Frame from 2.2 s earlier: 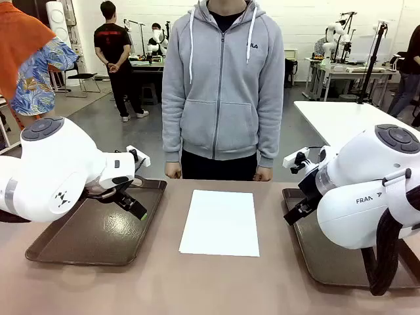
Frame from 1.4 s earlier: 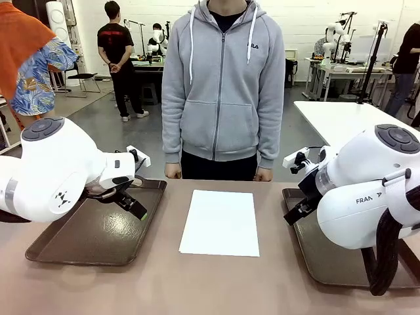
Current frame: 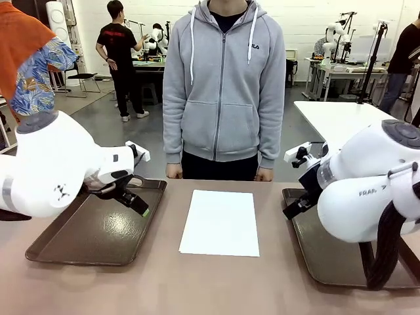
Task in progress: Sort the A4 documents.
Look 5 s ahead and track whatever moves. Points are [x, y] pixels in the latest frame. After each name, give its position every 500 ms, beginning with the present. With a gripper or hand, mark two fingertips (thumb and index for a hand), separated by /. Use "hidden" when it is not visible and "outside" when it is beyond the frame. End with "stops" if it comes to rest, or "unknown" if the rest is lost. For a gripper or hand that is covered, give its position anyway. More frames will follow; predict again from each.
white A4 sheet: [220, 223] [220, 223] [220, 223] [220, 223] [220, 223] [220, 223] [220, 223] [220, 224] [215, 214] [207, 197] [232, 142]
hand on the left: [180, 177]/[175, 178] [180, 177]/[175, 178] [180, 177]/[175, 178] [180, 177]/[174, 178] [179, 177]/[173, 178] [181, 177]/[174, 178] [197, 173]/[189, 180] [203, 188]/[190, 192] [197, 188]/[183, 189] [188, 171]/[178, 171] [203, 135]/[192, 136]
hand on the right: [257, 180]/[262, 181] [257, 180]/[262, 181] [256, 179]/[261, 180] [256, 179]/[261, 180] [255, 179]/[261, 180] [256, 179]/[261, 180] [258, 180]/[263, 181] [260, 180]/[265, 182] [258, 171]/[261, 175] [253, 156]/[253, 163] [257, 136]/[264, 144]
robot's left gripper: [144, 214]/[123, 200] [117, 182]/[97, 173] [78, 162]/[60, 155] [59, 158]/[47, 154] [53, 155]/[42, 151] [55, 158]/[43, 154] stops
robot's right gripper: [309, 203]/[286, 217] [351, 164]/[328, 172] [408, 149]/[392, 158] [406, 154]/[394, 165] [399, 158]/[386, 168] [402, 158]/[388, 168] stops

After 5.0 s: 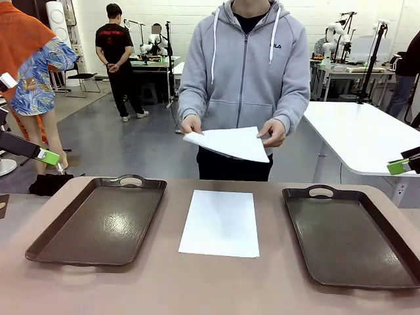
white A4 sheet: [232, 142] [230, 145] [225, 144] [222, 133] [227, 127] [232, 131] [231, 135] [228, 135] [225, 135] [227, 130] [228, 127]
hand on the left: [203, 135]/[192, 136] [204, 135]/[193, 137] [201, 133]/[190, 136] [189, 131]/[182, 135] [153, 154]/[139, 162] [134, 168]/[115, 179] stops
hand on the right: [257, 136]/[264, 144] [257, 135]/[263, 139] [252, 134]/[259, 138] [251, 130]/[258, 134] [256, 127]/[263, 131] [261, 130]/[269, 133] [260, 132]/[268, 134] [256, 132]/[265, 134] [254, 132]/[263, 134] [255, 129]/[264, 132] [256, 128]/[266, 130]
robot's left gripper: [56, 161]/[43, 156] [55, 161]/[43, 156] [55, 161]/[43, 156] [55, 161]/[43, 156] [55, 161]/[43, 156] [55, 161]/[43, 156] [55, 161]/[43, 156] [55, 161]/[43, 156] [55, 161]/[43, 156] [77, 156]/[62, 159] [136, 137]/[121, 152]

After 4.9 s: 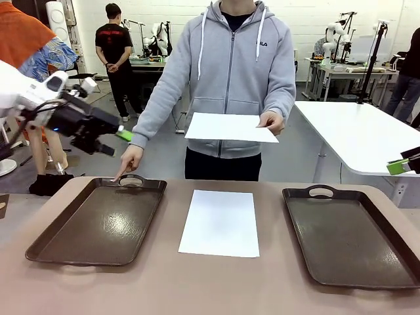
white A4 sheet: [228, 127] [226, 130] [224, 132] [222, 135] [222, 137] [220, 135] [219, 137] [219, 140] [219, 142] [215, 148] [207, 150]
hand on the right: [257, 127]/[266, 130] [255, 130]/[264, 132] [254, 132]/[263, 134] [252, 134]/[262, 136] [251, 135]/[261, 137] [250, 134]/[260, 136] [252, 132]/[259, 136] [254, 130]/[258, 136] [257, 129]/[258, 136] [261, 150]/[261, 153] [260, 176]/[265, 177]
robot's left gripper: [126, 141]/[111, 154] [161, 114]/[151, 137] [186, 110]/[176, 137] [198, 124]/[189, 151] [201, 118]/[195, 146] [203, 128]/[201, 142] [202, 132]/[202, 132] stops

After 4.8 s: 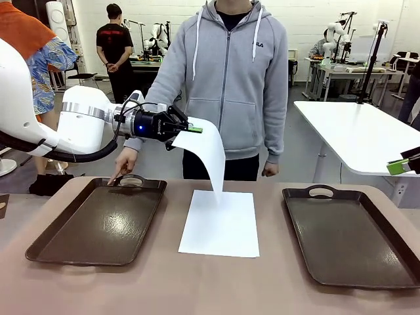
white A4 sheet: [207, 149] [207, 151] [170, 166] [136, 182] [119, 191] [124, 189] [123, 203] [120, 211] [118, 213] [117, 215] [111, 217]
hand on the left: [129, 171]/[108, 184] [131, 173]/[110, 186] [131, 173]/[110, 187] [130, 173]/[110, 187] [129, 173]/[110, 186] [130, 173]/[112, 184] [157, 169]/[148, 174] [174, 174]/[168, 175] [183, 177]/[178, 177] stops
hand on the right: [262, 174]/[267, 175] [257, 179]/[262, 180] stops
robot's left gripper: [202, 133]/[202, 133] [198, 137]/[198, 137] [165, 142]/[165, 142] [129, 167]/[129, 168] [120, 176]/[120, 177] [121, 173]/[121, 174] [123, 185]/[123, 185] [115, 196]/[115, 196] [109, 201]/[109, 201] [107, 204]/[107, 204] [101, 200]/[91, 206]

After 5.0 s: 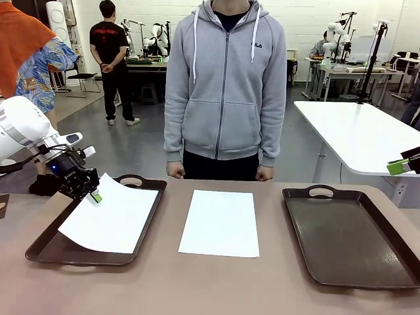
robot's left gripper: [101, 200]/[91, 206] [101, 195]/[82, 204] [100, 191]/[78, 201] [100, 190]/[79, 202] [100, 190]/[79, 202] [100, 190]/[79, 202] [108, 180]/[87, 190] [85, 153]/[69, 155] [40, 150]/[35, 155] [59, 125]/[43, 127] [58, 145]/[50, 144]

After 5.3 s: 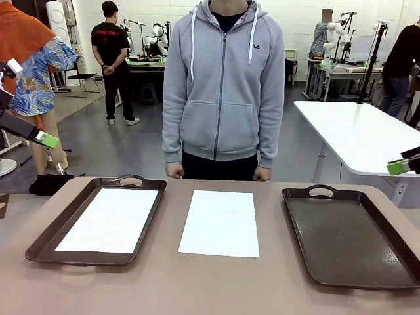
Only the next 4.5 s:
white A4 sheet: [220, 223] [220, 223] [220, 223] [219, 223] [218, 223] [215, 213] [221, 176] [235, 143] [233, 142] [227, 138]
hand on the left: [182, 175]/[177, 177] [183, 166]/[178, 170] [184, 157]/[178, 162] [189, 172]/[181, 174] [193, 186]/[183, 187] [195, 186]/[183, 185] [196, 156]/[191, 159] [201, 133]/[203, 142] [202, 133]/[202, 142] [204, 132]/[196, 139]
hand on the right: [255, 178]/[260, 180] [253, 171]/[258, 173] [251, 164]/[256, 166] [249, 174]/[255, 178] [248, 183]/[254, 190] [247, 185]/[253, 195] [252, 161]/[257, 174] [256, 137]/[265, 145] [253, 140]/[260, 144] [253, 139]/[253, 143]

